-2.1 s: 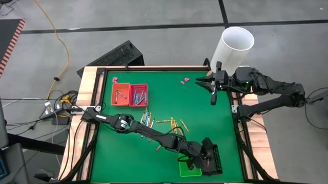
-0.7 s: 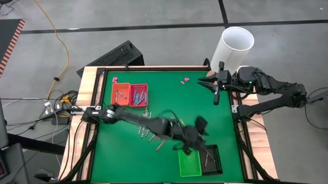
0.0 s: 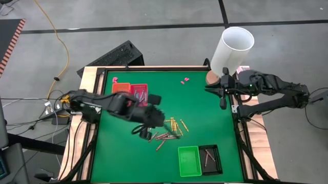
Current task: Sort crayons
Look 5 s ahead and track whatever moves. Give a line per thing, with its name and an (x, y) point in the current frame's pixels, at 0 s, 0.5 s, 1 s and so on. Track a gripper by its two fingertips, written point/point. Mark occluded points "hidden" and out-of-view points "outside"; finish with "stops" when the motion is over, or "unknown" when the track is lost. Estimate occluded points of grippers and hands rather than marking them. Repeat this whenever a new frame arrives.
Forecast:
brown crayon: (153, 137) (153, 137) (153, 137) (153, 137) (153, 137) (153, 137) (153, 138) (154, 138) (155, 138) (162, 136) (178, 136)
robot's left gripper: (162, 116)/(161, 119) (151, 120)/(151, 122) (151, 131)/(152, 132) (155, 132)/(155, 133) (153, 135)/(155, 139) (153, 134)/(155, 139) (152, 135)/(155, 139) (152, 137)/(152, 138) (154, 139)/(154, 139) (160, 138)/(160, 139) (183, 139)/(183, 139)

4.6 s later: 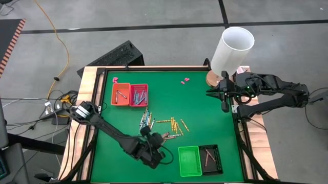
brown crayon: (164, 136) (181, 136) (199, 137) (214, 151) (213, 156) (210, 161) (208, 161) (208, 161) (210, 161) (212, 160) (213, 160)
robot's left gripper: (164, 138)/(164, 138) (186, 139)/(186, 139) (197, 137)/(197, 137) (212, 150)/(212, 151) (210, 155)/(210, 155) (207, 157)/(207, 157) (206, 157)/(206, 158) (207, 157)/(206, 158) (207, 158)/(206, 159) (207, 159)/(206, 160) (212, 157)/(212, 158)

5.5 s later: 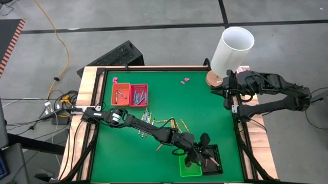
brown crayon: (214, 161) (211, 162) (207, 161) stops
robot's left gripper: (212, 157)/(211, 158) (210, 157)/(208, 159) (210, 146)/(209, 149) (185, 128)/(186, 132) (161, 135)/(162, 139) (155, 137)/(157, 141) (162, 130)/(164, 133) (163, 132)/(165, 135) (163, 134)/(165, 137) (161, 134)/(163, 136) (162, 135)/(162, 135)

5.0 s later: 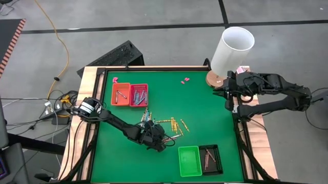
brown crayon: (162, 137) hidden hidden (200, 142) (211, 152) (211, 158) (209, 160) (209, 160) (210, 162) (212, 165) (213, 165)
robot's left gripper: (162, 135)/(162, 135) (171, 136)/(172, 136) (187, 136)/(188, 136) (202, 141)/(202, 141) (217, 155)/(217, 155) (214, 160)/(214, 160) (211, 161)/(211, 161) (210, 161)/(210, 162) (211, 161)/(209, 163) (214, 152)/(213, 155) (192, 139)/(192, 140)

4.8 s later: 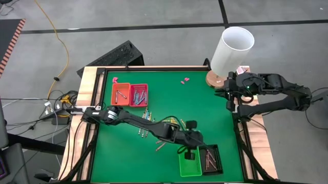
brown crayon: (162, 141) hidden hidden (162, 141) (162, 141) (162, 140) (162, 139) (162, 139) (167, 135) (185, 133) (193, 133)
robot's left gripper: (201, 140)/(201, 144) (173, 134)/(173, 134) (163, 143)/(163, 143) (161, 142)/(161, 144) (161, 137)/(163, 143) (159, 138)/(160, 142) (158, 139)/(158, 140) (159, 138)/(159, 138) (168, 136)/(168, 136) (183, 134)/(183, 134) (190, 133)/(190, 133)

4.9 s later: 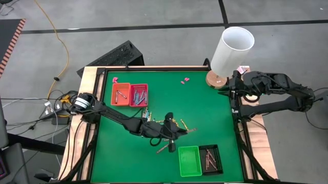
brown crayon: (190, 131) (206, 141) (215, 152) (212, 157) stops
robot's left gripper: (187, 132)/(187, 132) (203, 140)/(203, 140) (212, 150)/(212, 150) (208, 153)/(208, 153) (207, 155)/(206, 155) (208, 154)/(207, 156) (215, 143)/(214, 146) (191, 129)/(191, 131) (168, 136)/(168, 137) (165, 149)/(165, 150) (162, 145)/(166, 150)

